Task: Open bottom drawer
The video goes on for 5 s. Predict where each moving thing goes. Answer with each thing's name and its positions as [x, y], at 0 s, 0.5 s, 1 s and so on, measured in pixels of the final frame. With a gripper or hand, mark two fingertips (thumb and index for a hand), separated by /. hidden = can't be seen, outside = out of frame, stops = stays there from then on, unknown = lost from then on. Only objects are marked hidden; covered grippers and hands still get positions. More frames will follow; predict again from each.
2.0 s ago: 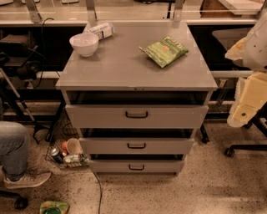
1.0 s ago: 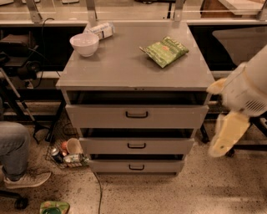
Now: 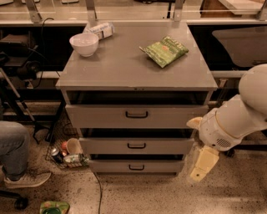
robot gripper with yellow fingers: [187, 124]/[194, 179] [181, 148]/[187, 197] [176, 158]/[183, 203] [173, 162]/[179, 205] [173, 162]/[178, 205] [177, 160]/[181, 201] [179, 160]/[184, 199] [177, 163]/[183, 201] [176, 165]/[184, 199] [175, 165]/[183, 199] [174, 165]/[181, 199]

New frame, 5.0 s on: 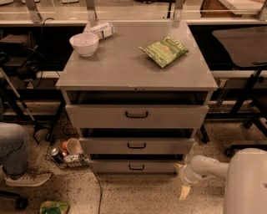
grey drawer with black handle: [136, 162] [136, 162] [136, 162] [136, 162] [136, 162] [136, 162] [136, 162] [136, 165] [136, 167] [136, 169] [136, 170]
robot gripper with yellow fingers: [174, 165]/[181, 199] [169, 162]/[177, 197] [166, 160]/[174, 194] [164, 157]/[169, 190] [163, 155]/[168, 187] [162, 156]/[164, 184] [160, 157]/[161, 177] [161, 162]/[161, 179] [161, 166]/[162, 180] [162, 169]/[162, 182] [162, 171]/[162, 183]
human hand: outside outside outside outside outside outside outside outside outside [3, 102]/[5, 103] [8, 105]/[11, 107]

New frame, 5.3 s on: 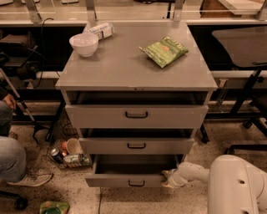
grey drawer with black handle: [136, 171] [136, 171] [136, 172] [136, 174] [136, 175] [136, 176] [136, 177] [136, 179] [136, 179] [136, 181] [136, 182]
robot gripper with yellow fingers: [162, 172]/[162, 184] [162, 172]/[162, 184] [162, 174]/[162, 186] [162, 177]/[163, 190] [163, 180]/[163, 193] [163, 181]/[163, 194] [164, 183]/[163, 196] [164, 186]/[164, 199] [164, 187]/[164, 200] [165, 190]/[165, 203] [165, 191]/[165, 204]
human hand: [12, 107]/[15, 109] [14, 109]/[17, 110] [15, 110]/[18, 111] [16, 110]/[20, 112] [18, 111]/[21, 112] stops

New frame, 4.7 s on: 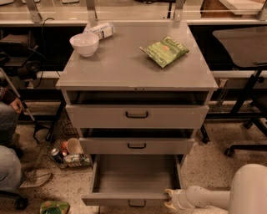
robot gripper with yellow fingers: [165, 191]/[165, 204] [165, 191]/[165, 204] [165, 191]/[165, 204] [165, 191]/[165, 204] [165, 191]/[165, 204] [166, 190]/[166, 206] [167, 189]/[170, 212] [168, 185]/[172, 212] [164, 184]/[170, 212] [162, 184]/[167, 212] [162, 188]/[165, 207]

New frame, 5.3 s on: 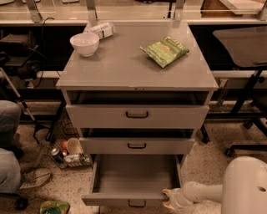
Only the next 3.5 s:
robot gripper with yellow fingers: [162, 191]/[163, 204] [163, 191]/[164, 204] [163, 191]/[164, 204] [163, 191]/[164, 204] [163, 191]/[164, 204] [163, 191]/[164, 204] [164, 191]/[166, 209] [164, 191]/[169, 212]

